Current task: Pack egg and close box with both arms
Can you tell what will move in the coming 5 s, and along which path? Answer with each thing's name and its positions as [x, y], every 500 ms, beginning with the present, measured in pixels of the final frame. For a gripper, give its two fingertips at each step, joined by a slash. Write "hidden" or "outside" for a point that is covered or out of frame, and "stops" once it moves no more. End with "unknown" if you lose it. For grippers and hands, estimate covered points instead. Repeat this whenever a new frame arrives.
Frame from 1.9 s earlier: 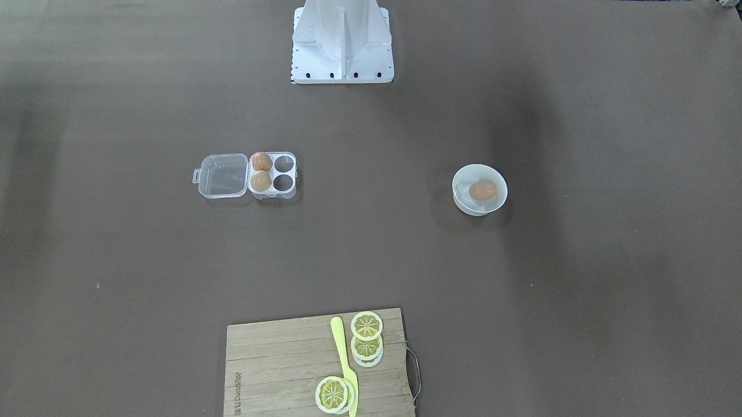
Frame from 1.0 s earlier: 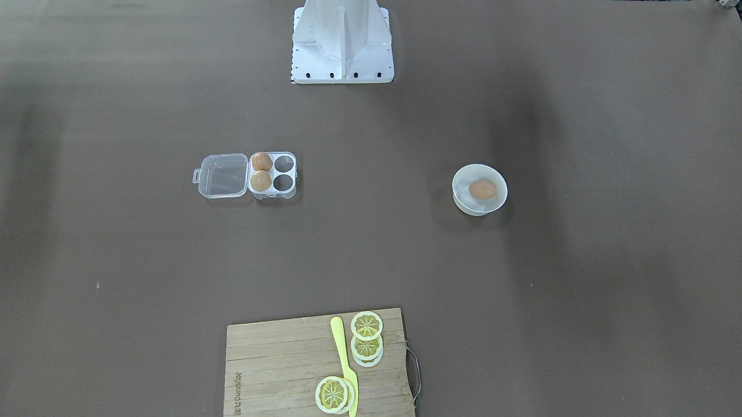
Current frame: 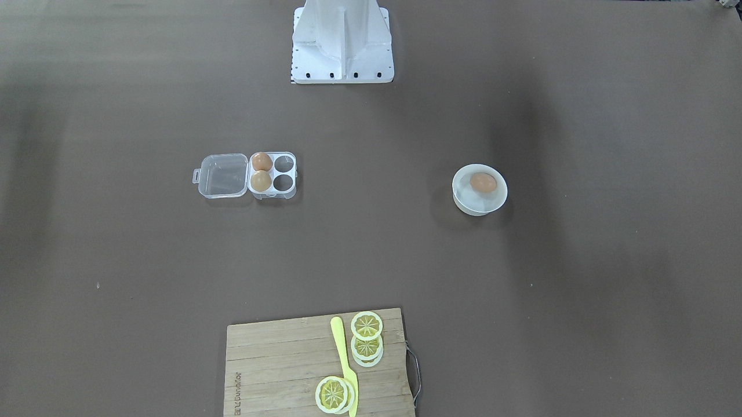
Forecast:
robot's left gripper: outside/[739, 145] outside/[740, 146] outside outside [700, 166]/[663, 166] [590, 165]/[555, 173] [524, 176]/[493, 188] [496, 180]/[467, 192] [486, 183]/[460, 195] stops

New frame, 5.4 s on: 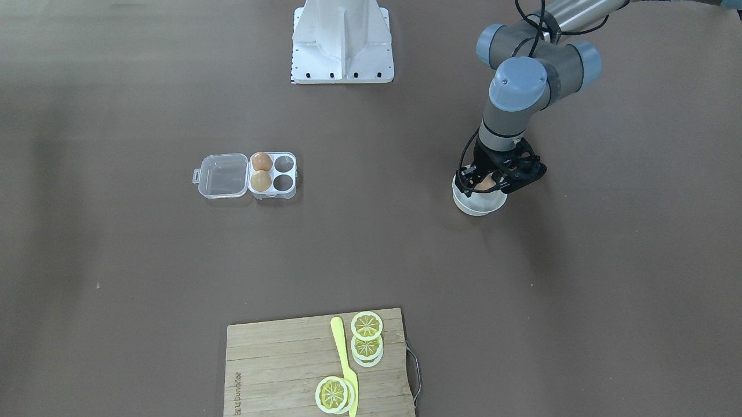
brown egg: [483, 183] [481, 184] [479, 184] [479, 185] [478, 185] [478, 185] [484, 180] [484, 174] [436, 177] [387, 180] [333, 185]
robot's left gripper: [484, 184]/[459, 196] [483, 184]/[458, 196] [479, 184]/[457, 195] [477, 185]/[458, 194] [475, 185]/[458, 193] [474, 185]/[459, 192] [492, 180]/[477, 187] [482, 174]/[466, 180] [422, 181]/[405, 184] [379, 188]/[360, 188] [335, 190]/[315, 188]

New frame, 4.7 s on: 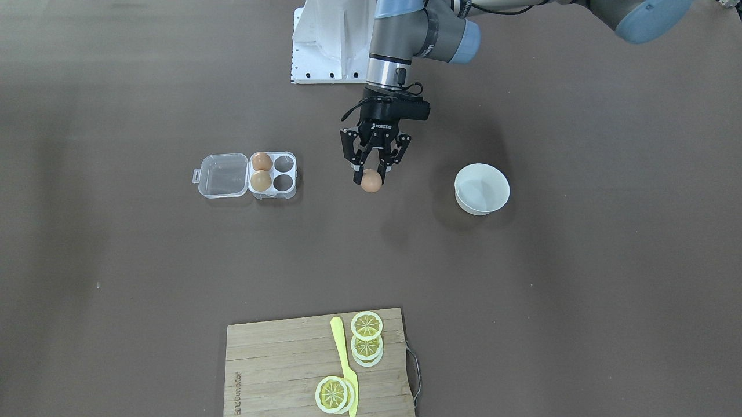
brown egg: [371, 181] [314, 187] [298, 191] [288, 194] [287, 190] [286, 186] [282, 181] stops
robot's left gripper: [366, 187]/[347, 185] [322, 194]/[302, 191] [300, 203]/[279, 200] [296, 201]/[275, 198] [292, 196]/[272, 193] [294, 195]/[274, 192] [289, 190]/[269, 187] [286, 185]/[266, 182] [285, 184]/[265, 181] [286, 186]/[264, 183] [283, 189]/[259, 185]

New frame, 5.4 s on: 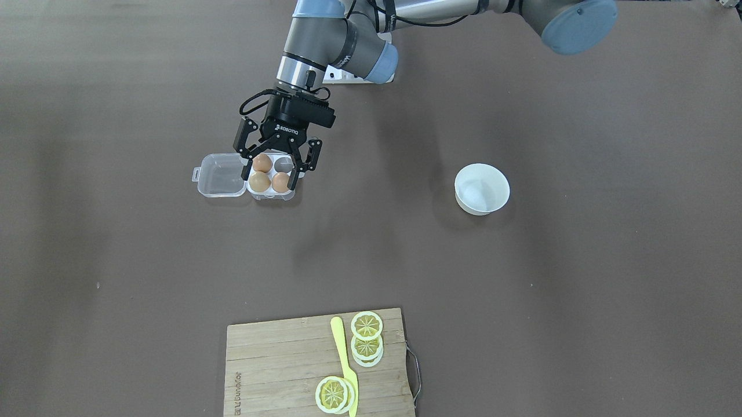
robot's left gripper: [286, 193]/[250, 184] [309, 203]/[264, 198] [316, 193]/[277, 192] [304, 194]/[293, 195] [303, 199]/[303, 199] [308, 204]/[308, 204] stops
robot's right gripper: outside outside outside outside outside outside [48, 160]/[23, 163] [125, 160]/[102, 164] [162, 159]/[138, 166] [183, 170]/[161, 180] [200, 171]/[180, 180]

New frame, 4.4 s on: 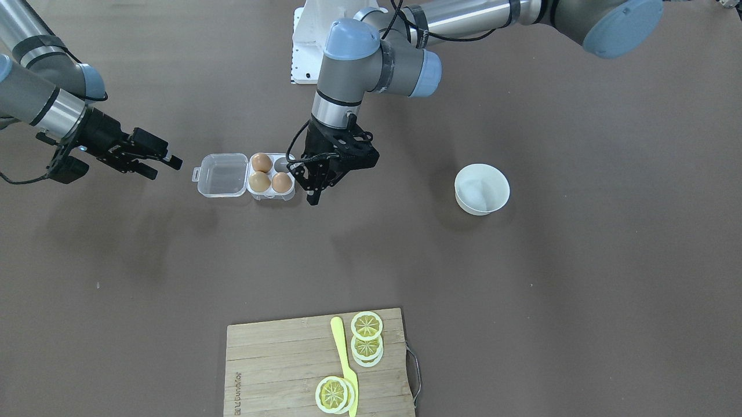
robot's right gripper: [181, 167]/[158, 177] [195, 171]/[175, 181] [203, 171]/[185, 179] [199, 173]/[183, 181] [203, 170]/[187, 179] [204, 170]/[189, 178] [206, 171]/[191, 178] stops

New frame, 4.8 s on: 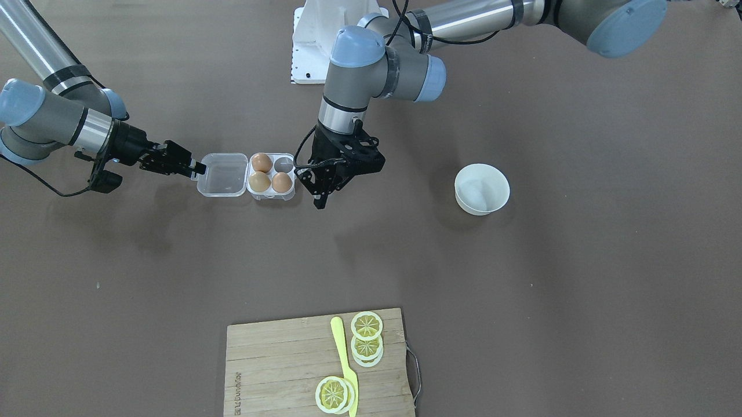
robot's right gripper: [204, 172]/[196, 177] [204, 172]/[196, 176] [202, 172]/[195, 176] [201, 172]/[194, 176] [199, 173]/[196, 175] [198, 172]/[193, 175] [197, 172]/[193, 175] stops

